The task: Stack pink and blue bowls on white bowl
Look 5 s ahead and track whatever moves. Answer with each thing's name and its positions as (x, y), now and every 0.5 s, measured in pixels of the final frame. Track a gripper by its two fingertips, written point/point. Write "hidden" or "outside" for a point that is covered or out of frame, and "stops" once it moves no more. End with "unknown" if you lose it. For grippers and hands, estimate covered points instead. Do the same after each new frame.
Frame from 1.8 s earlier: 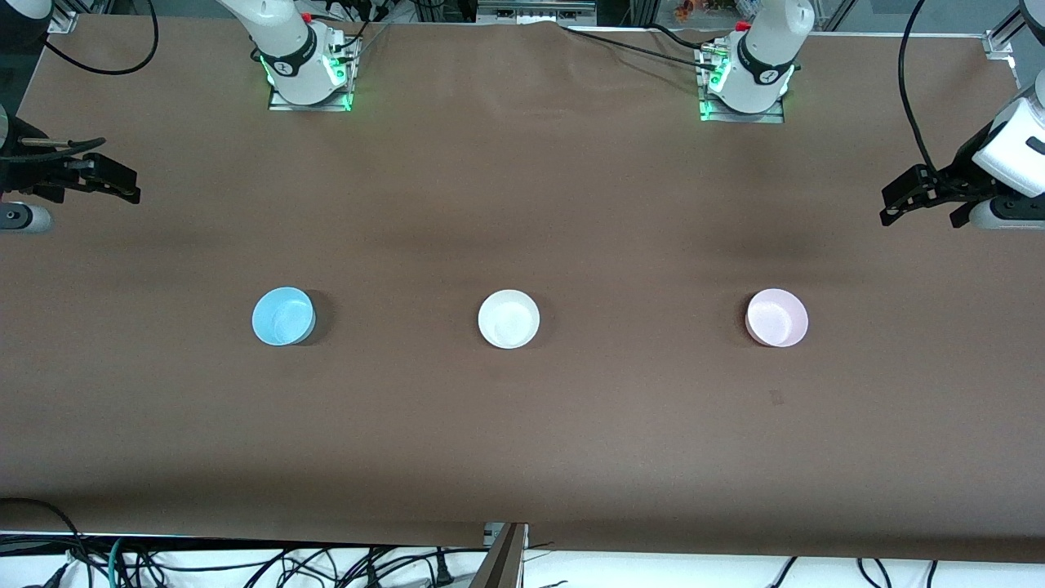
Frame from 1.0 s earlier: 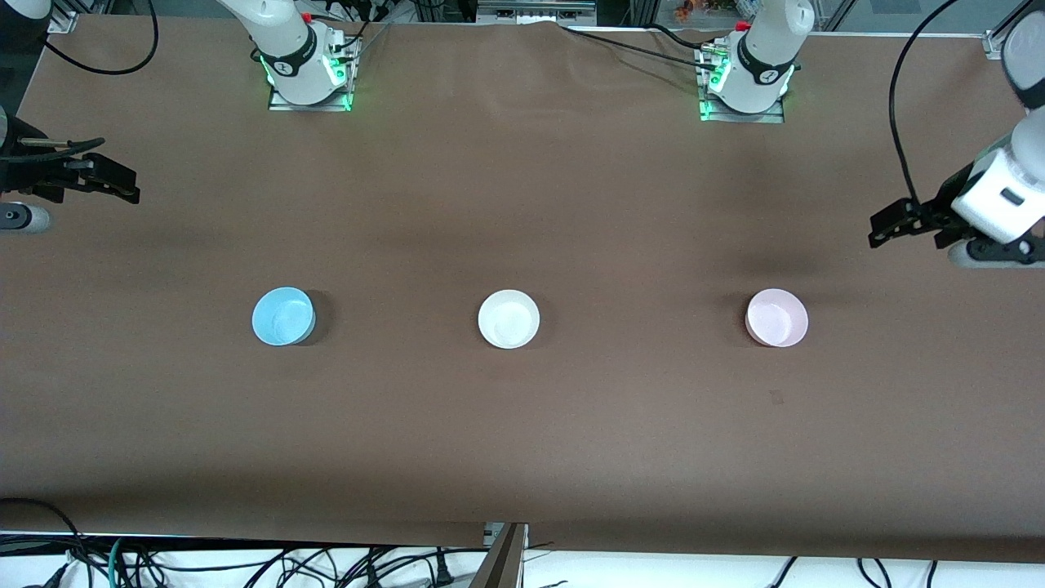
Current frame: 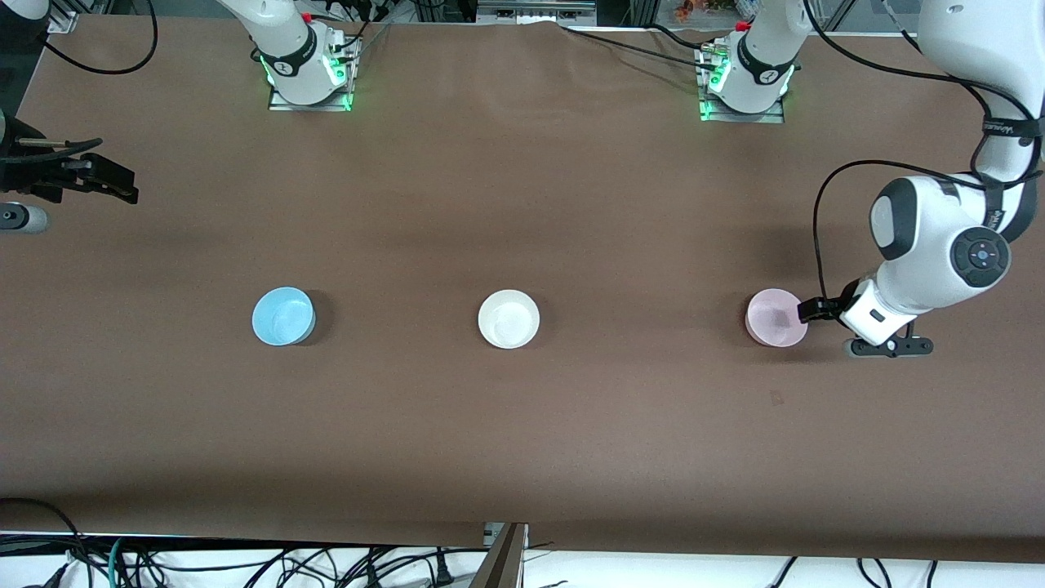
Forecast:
pink bowl: (777, 317) (777, 317) (777, 317) (777, 317) (777, 317) (779, 320) (766, 332) (705, 334) (628, 323) (566, 311) (532, 308)
robot's left gripper: (802, 319)/(848, 318) (791, 310)/(830, 308) (792, 313)/(820, 311) (794, 314)/(814, 313) (795, 315)/(809, 314) (802, 316)/(803, 316) (803, 330)/(804, 330) (733, 328)/(734, 328) (638, 311)/(639, 310) (577, 301)/(578, 300) (543, 280)/(544, 280)
robot's right gripper: (62, 197)/(132, 198) (79, 219)/(146, 219) (105, 247)/(168, 247) (151, 286)/(205, 287) (190, 311)/(236, 313) (212, 314)/(255, 315) (217, 316)/(258, 317) (223, 319)/(264, 319) (233, 320)/(271, 319) (247, 320)/(264, 319) (256, 319)/(257, 319)

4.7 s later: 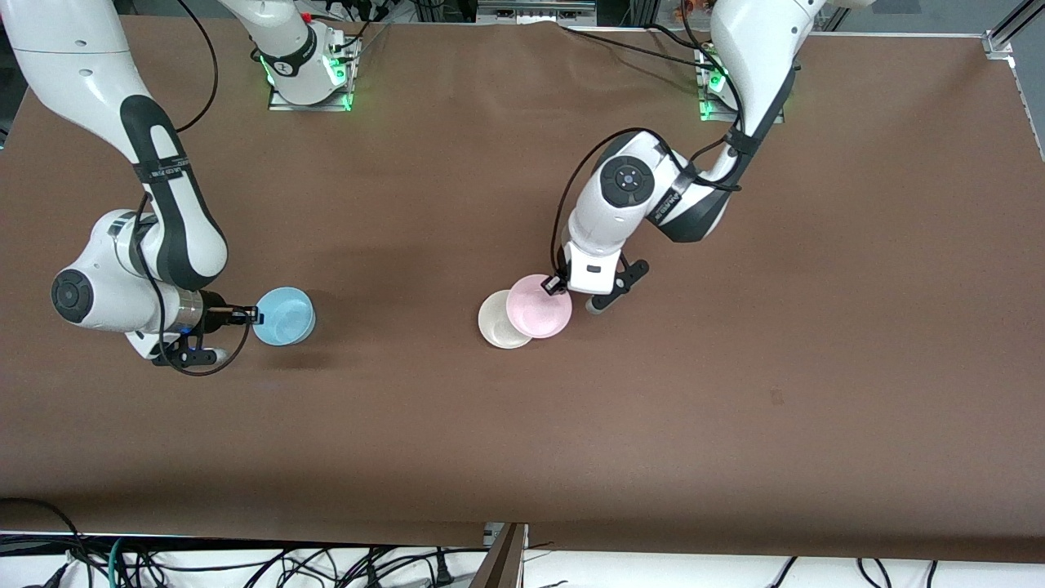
pink bowl: (539, 305) (527, 309) (514, 313) (510, 316) (508, 318) (509, 321) (509, 324) (509, 325) (509, 325) (509, 325) hidden
blue bowl: (284, 317) (285, 321) (286, 325) (298, 325) (319, 324) (348, 321) (376, 318) (425, 316) (487, 316) (507, 319) (508, 321)
robot's left gripper: (559, 290)/(560, 289) (534, 278)/(535, 277) (530, 290)/(530, 289) (528, 299)/(528, 299) (526, 298)/(527, 298) (525, 304)/(527, 302) (519, 315)/(532, 302) (545, 332)/(555, 320) (626, 299)/(639, 286) (858, 280)/(875, 269) (897, 283)/(920, 276)
robot's right gripper: (251, 319)/(261, 319) (255, 321)/(256, 321) (253, 327)/(254, 327) (272, 327)/(273, 327) (284, 324)/(285, 324) (316, 318)/(316, 318) (345, 315)/(346, 315) (389, 308)/(390, 309) (462, 308)/(463, 309) (479, 313)/(480, 313) (482, 311)/(483, 311)

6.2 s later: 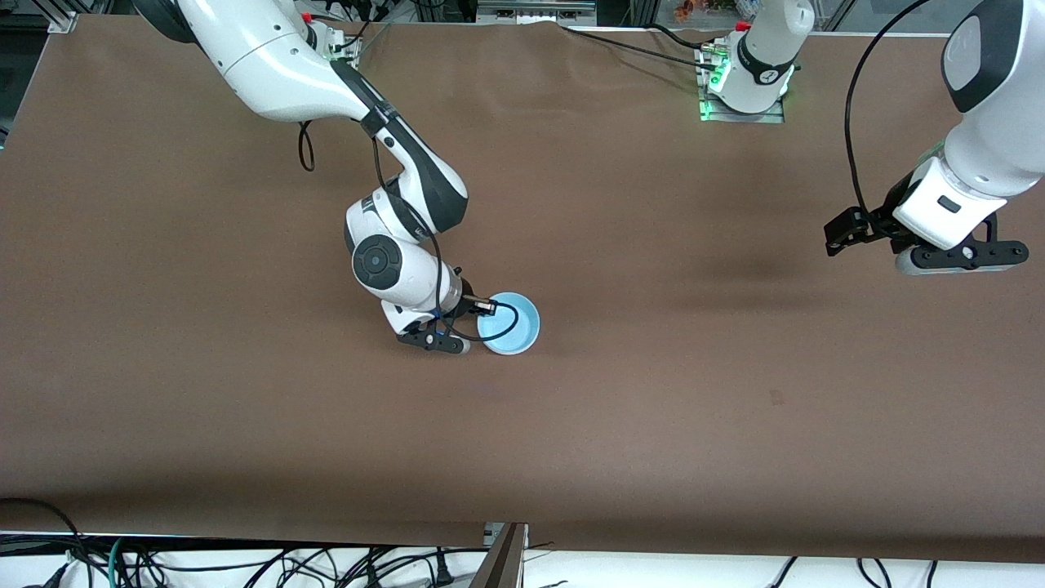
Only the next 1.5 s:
robot's left gripper: (830, 250)/(887, 248) (838, 254)/(902, 257) (857, 243)/(926, 248) (857, 242)/(926, 247)
robot's right gripper: (477, 311)/(483, 312) (439, 318)/(475, 325) (273, 308)/(324, 301) (151, 243)/(213, 236)

